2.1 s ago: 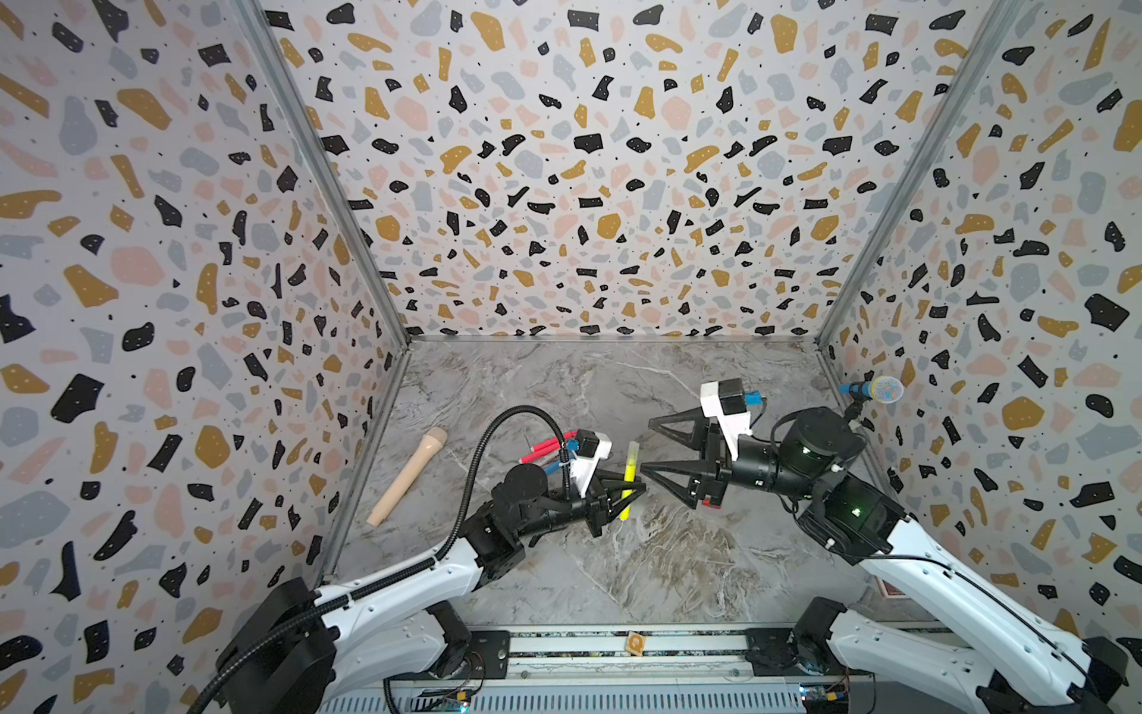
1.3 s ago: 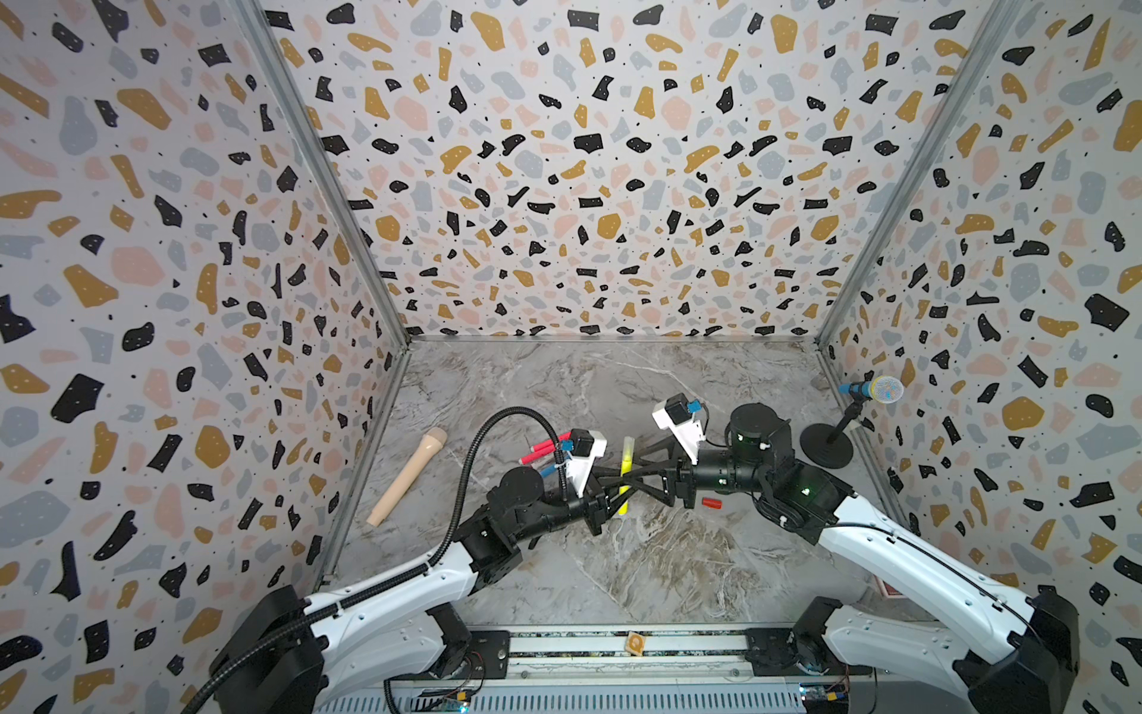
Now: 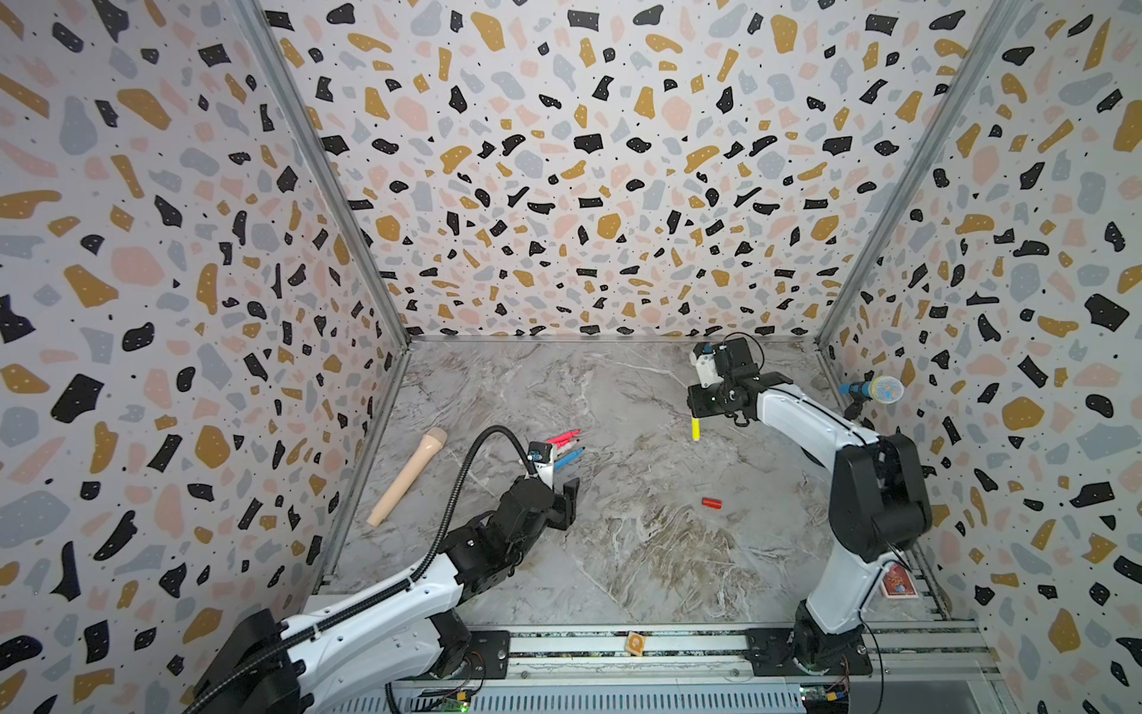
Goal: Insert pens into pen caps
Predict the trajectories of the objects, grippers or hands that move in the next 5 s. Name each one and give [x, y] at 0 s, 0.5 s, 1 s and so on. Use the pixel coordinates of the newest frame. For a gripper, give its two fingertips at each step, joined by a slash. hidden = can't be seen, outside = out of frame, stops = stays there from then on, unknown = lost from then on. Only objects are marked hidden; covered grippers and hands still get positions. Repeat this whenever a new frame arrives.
yellow highlighter: [694, 419] [707, 416] [721, 416] stops
blue highlighter: [566, 459] [566, 459] [566, 459] [566, 459] [566, 459] hidden hidden [600, 463] [613, 465] [624, 483] [626, 489]
left gripper: [564, 486]/[580, 482] [550, 480]/[567, 482] [551, 473]/[571, 477] [546, 457]/[564, 461] [555, 453]/[569, 461] [566, 460]/[579, 468] [579, 466]/[590, 475] [596, 471]/[606, 479] [603, 479]/[611, 485] [618, 489]/[625, 496] [621, 492]/[634, 502]
right gripper: [691, 405]/[696, 411] [698, 403]/[705, 405] [698, 411]/[717, 409] [705, 384]/[710, 404] [687, 436]/[699, 459] [684, 436]/[698, 459] [685, 437]/[699, 460] [681, 441]/[697, 466] [653, 469]/[675, 491] [629, 466]/[642, 479] [623, 466]/[632, 475]

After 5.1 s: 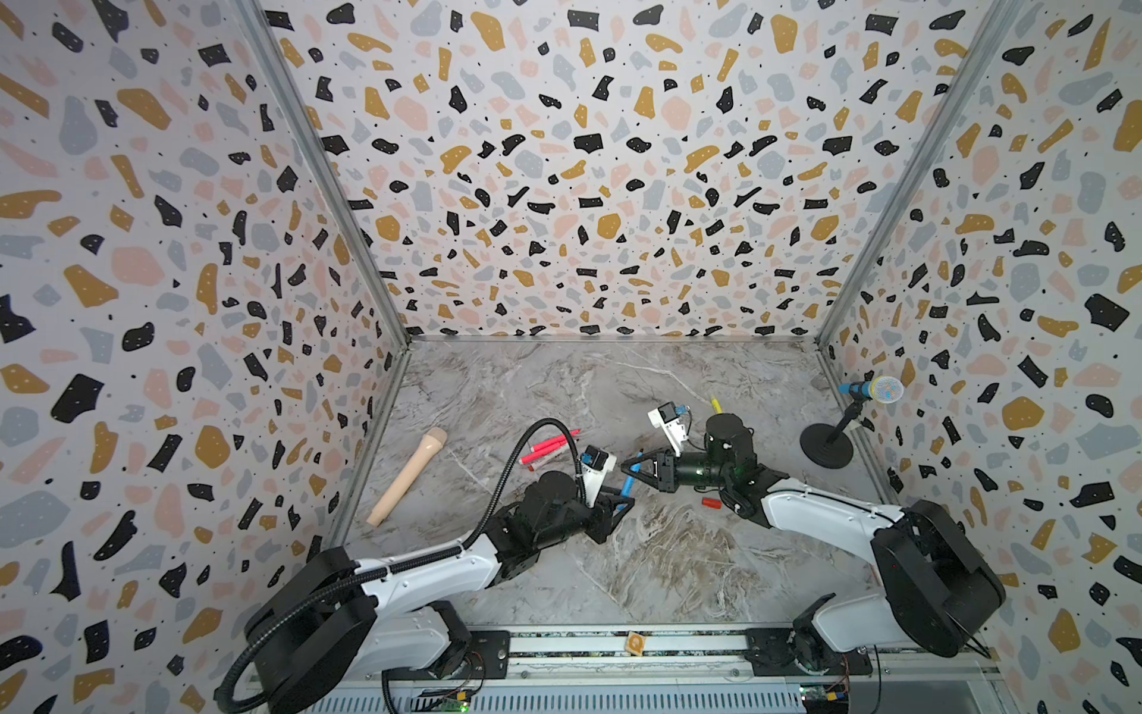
blue highlighter: [626, 489] [625, 487] [621, 490] [612, 495] [610, 496] [610, 496] [603, 490] [596, 483] [592, 480] stops
left gripper: [621, 493]/[635, 503] [623, 490]/[637, 501] [619, 493]/[632, 502] [610, 503]/[620, 509] [608, 505]/[617, 511] [608, 505]/[617, 511] [602, 499]/[612, 504] [595, 492]/[608, 498] [592, 491]/[603, 494] stops
right gripper: [623, 466]/[632, 475] [617, 471]/[627, 483] [631, 470]/[643, 485] [670, 464]/[681, 478] [677, 462]/[687, 478] [683, 462]/[692, 478] [678, 463]/[687, 479] [672, 464]/[683, 480] [666, 467]/[677, 483] [647, 472]/[657, 489] [629, 474]/[642, 491]

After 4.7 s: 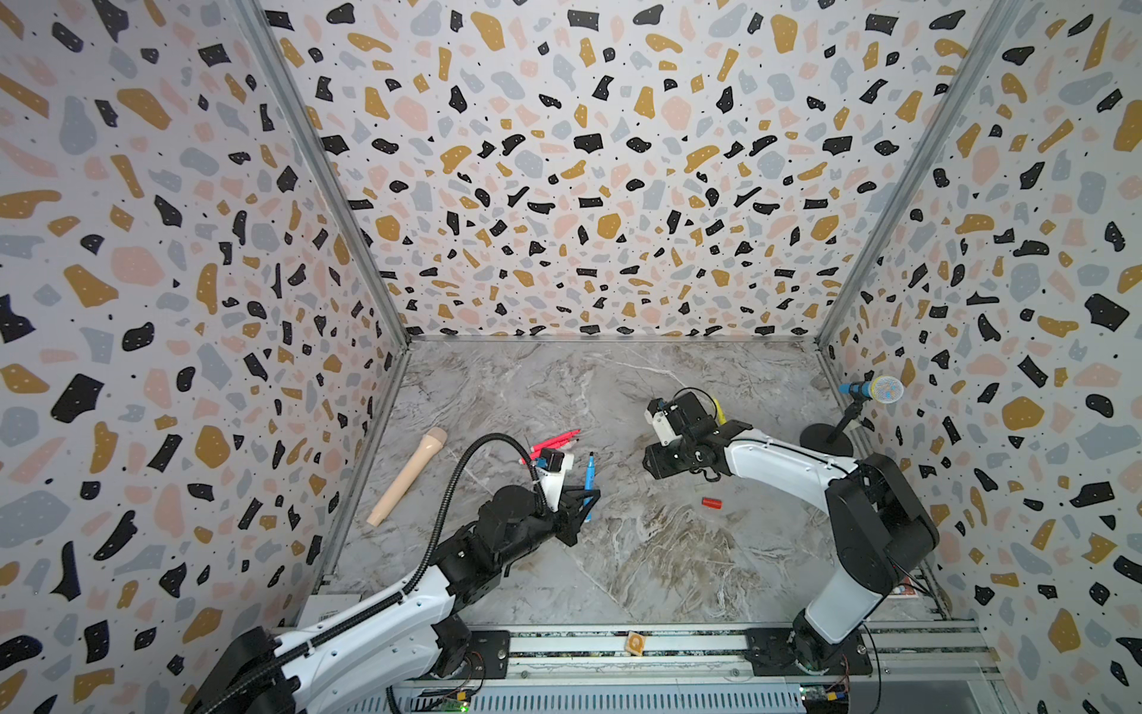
right gripper: [644, 461]/[655, 478] [619, 484]/[633, 500] [608, 480]/[625, 502] [617, 482]/[637, 502] [619, 492]/[636, 509] [620, 495]/[635, 511] [616, 483]/[630, 499] [616, 478]/[628, 494] [617, 475]/[627, 491] [621, 478]/[632, 493] [625, 465]/[632, 477]

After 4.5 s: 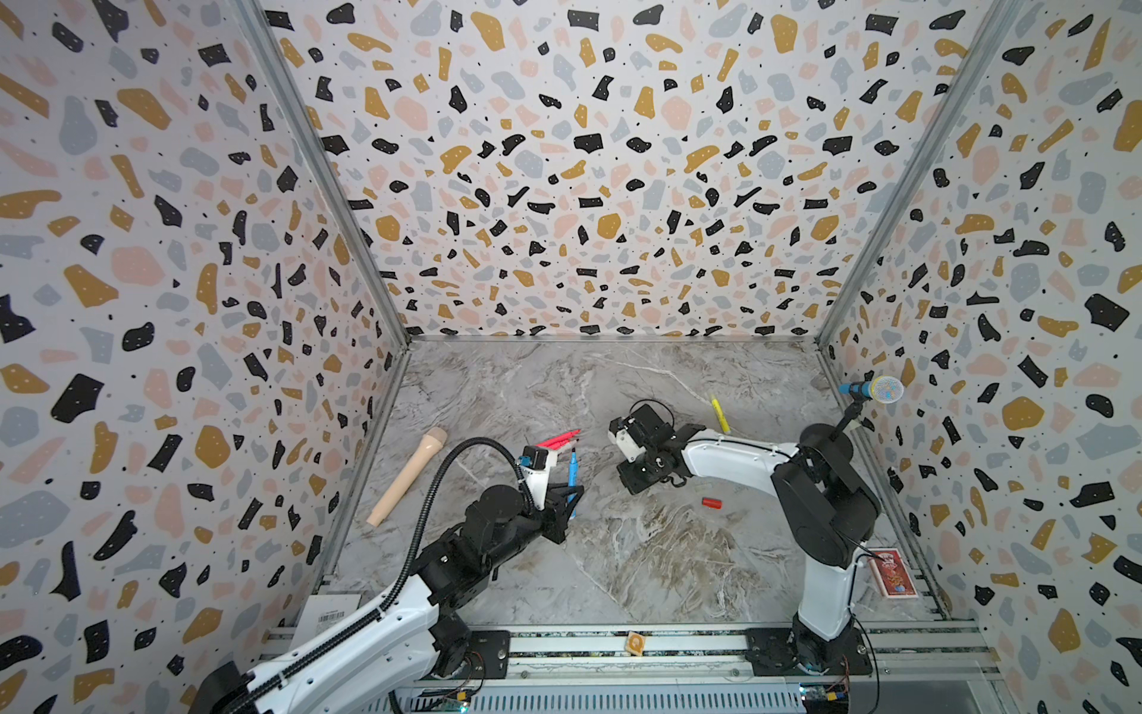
blue highlighter: [573, 478] [595, 485] [617, 491] [635, 496] [633, 496] [633, 496] [633, 494] [632, 489] [630, 492] [630, 494] [628, 501]
clear pen cap: hidden hidden hidden [634, 441] [631, 445] [631, 452] [632, 457] [630, 452] [630, 454] [630, 456] [630, 464]
left gripper: [573, 487]/[585, 489] [596, 492]/[606, 495] [619, 496]/[627, 502] [637, 499]/[644, 506] [637, 498]/[644, 505] [638, 498]/[645, 505] [638, 496]/[645, 503] [637, 491]/[644, 498] [635, 495]/[642, 502] stops
right gripper: [621, 478]/[632, 493] [625, 465]/[632, 477] [630, 452]/[633, 461] [633, 441]/[633, 448] [630, 445]/[630, 452] [631, 452]/[631, 459] [639, 454]/[637, 467] [651, 446]/[646, 475] [632, 416]/[624, 436] [617, 438]/[613, 451] [616, 451]/[614, 460]

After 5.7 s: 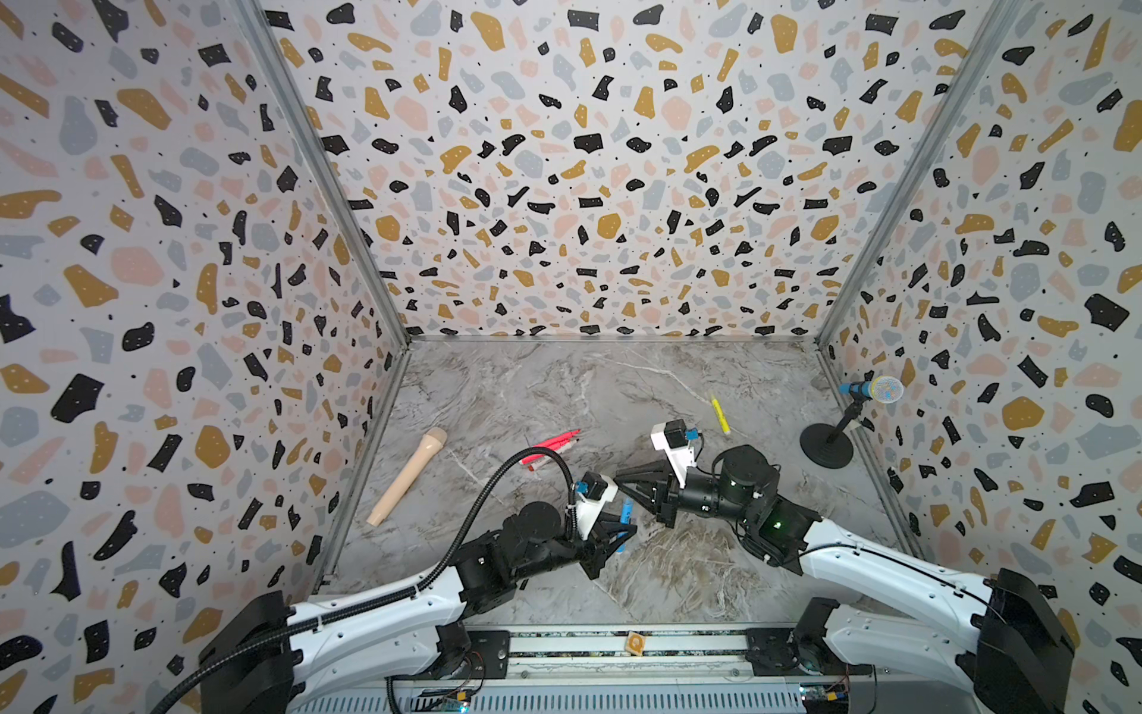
blue highlighter: [625, 521] [621, 519] [616, 489] [610, 487] [610, 487] [639, 437] [694, 421] [706, 418] stops
clear pen cap: [630, 486] [628, 484] [614, 459] [608, 457] [608, 457] [639, 409] hidden hidden hidden hidden [705, 403]
left gripper: [628, 523]/[637, 530] [625, 523]/[633, 530] [621, 491]/[628, 498] [615, 489]/[624, 496] [614, 489]/[623, 496] [587, 478]/[612, 489] [567, 493]/[587, 491] [566, 494]/[586, 492] [564, 492]/[584, 491] [551, 455]/[569, 458] [550, 450]/[566, 453]
right gripper: [616, 473]/[617, 482] [614, 473]/[614, 482] [666, 403]/[649, 434] [625, 450]/[615, 471] [612, 468]/[605, 484] [635, 427]/[633, 434] [687, 411]/[694, 412] [690, 412]/[702, 411] [691, 414]/[709, 411] [672, 431]/[694, 453] [667, 459]/[694, 486]

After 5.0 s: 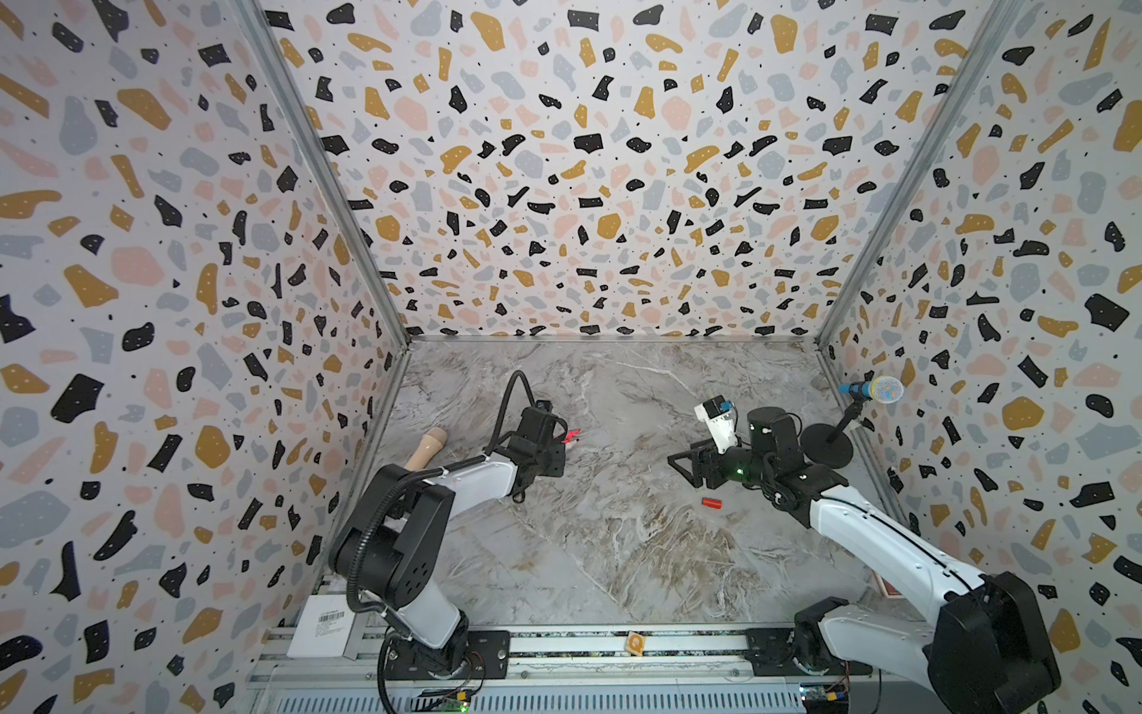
white marker pen: [557, 453] [557, 453] hidden [598, 473] [628, 488] [633, 487] [633, 486] [630, 490] [617, 486] [591, 486] [582, 491]
left gripper: [550, 450]/[566, 453] [555, 450]/[566, 457] [575, 457]/[585, 464] [590, 482]/[599, 488] [621, 497]/[630, 502] [627, 499]/[638, 507] [625, 502]/[641, 514] [626, 501]/[641, 512] [619, 500]/[628, 505] [591, 500]/[603, 503] [582, 507]/[594, 509]
right gripper: [667, 459]/[694, 486] [667, 461]/[694, 487] [667, 459]/[694, 486] [672, 464]/[699, 494] [643, 479]/[641, 496] [627, 482]/[631, 491] [625, 478]/[630, 487] [631, 479]/[631, 491] [660, 464]/[648, 478] [714, 471]/[723, 493] [712, 484]/[724, 505]

